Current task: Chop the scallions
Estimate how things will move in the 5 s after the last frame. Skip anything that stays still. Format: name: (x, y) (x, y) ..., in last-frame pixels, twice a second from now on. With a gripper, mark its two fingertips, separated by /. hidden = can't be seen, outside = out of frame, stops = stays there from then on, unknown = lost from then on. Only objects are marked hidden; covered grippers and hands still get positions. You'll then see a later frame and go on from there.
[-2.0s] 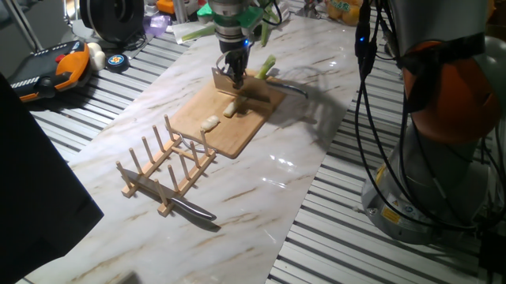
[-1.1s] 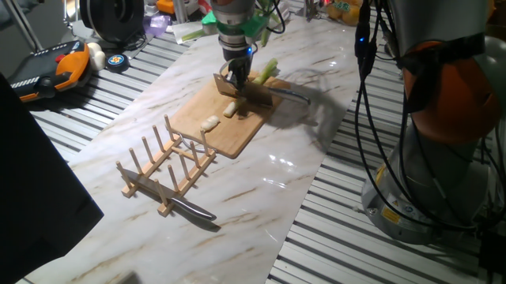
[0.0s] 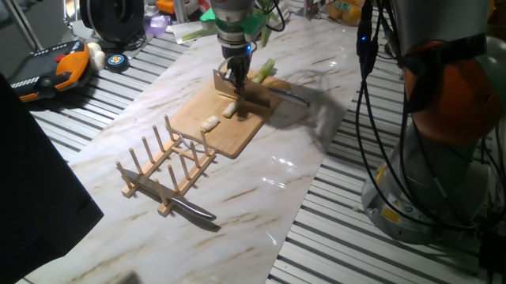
steel cleaver: (253, 91) (248, 94) (242, 102) (240, 98) (246, 84) (255, 77) (258, 76) (257, 77) (254, 78) (252, 79) (250, 80)
white scallion piece: (213, 121) (213, 122) (209, 127) stops
white scallion piece: (229, 110) (225, 114) (220, 124) (218, 129) stops
white scallion piece: (237, 102) (233, 106) (228, 115) stops
white scallion piece: (244, 93) (245, 93) (245, 93) (245, 93) (245, 93) (245, 93) (246, 93) (245, 98) (243, 102) stops
gripper: (242, 93)/(242, 92) (238, 97)/(238, 96) (229, 101)/(230, 100) (228, 101)/(228, 100) (232, 86)/(233, 85) (244, 81)/(244, 80) (247, 79)/(248, 78) (245, 81)/(245, 80) (242, 83)/(243, 83) stops

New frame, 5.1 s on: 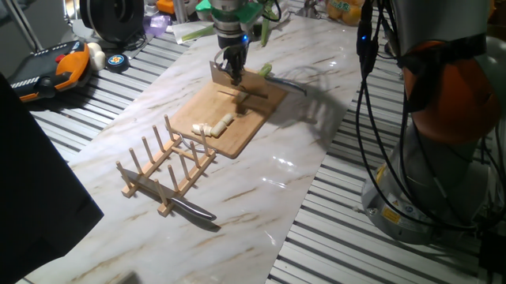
steel cleaver: (249, 80) (250, 81) (250, 82) (249, 83) (248, 83) (248, 84) (247, 88) (246, 90) (244, 92) (245, 92) (248, 88)
gripper: (238, 84)/(239, 83) (238, 84)/(238, 84) (239, 85)/(239, 84) (238, 87)/(239, 86) (238, 88)/(239, 87) (237, 89)/(238, 88) (237, 92)/(237, 92) (235, 95)/(236, 95) (234, 97)/(234, 96) (233, 97)/(234, 96) (236, 91)/(237, 90)

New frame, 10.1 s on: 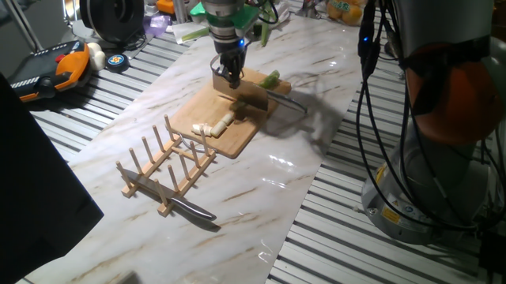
steel cleaver: (251, 94) (252, 94) (252, 95) (253, 95) (251, 95) (249, 97) (243, 100) (241, 100) (248, 92) (260, 88) (263, 87)
white scallion piece: (235, 107) (235, 107) (235, 107) (235, 106) (235, 106) (232, 108) (227, 111) stops
gripper: (237, 88)/(238, 87) (238, 90)/(239, 90) (240, 95)/(241, 94) (239, 95)/(240, 95) (237, 92)/(238, 92) (235, 95)/(235, 95) (229, 96)/(230, 96) (223, 99)/(224, 98) (233, 88)/(234, 87) (247, 86)/(248, 85) (249, 83)/(250, 82)

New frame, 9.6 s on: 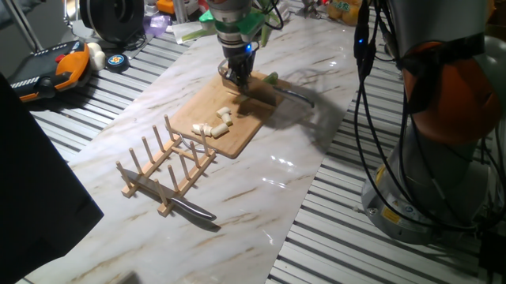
steel cleaver: (259, 91) (254, 93) (249, 95) (245, 99) (244, 101) (246, 102) (248, 99) stops
scallion stalk: (258, 88) (254, 89) (248, 92) (245, 94) (247, 93) (250, 92) stops
gripper: (246, 91)/(246, 90) (241, 95)/(242, 94) (235, 97)/(236, 96) (229, 99)/(230, 99) (230, 102)/(232, 100) (230, 99)/(234, 95) (232, 95)/(236, 90) (232, 92)/(236, 88) (234, 94)/(238, 89) (242, 96)/(246, 92) (249, 102)/(253, 98)

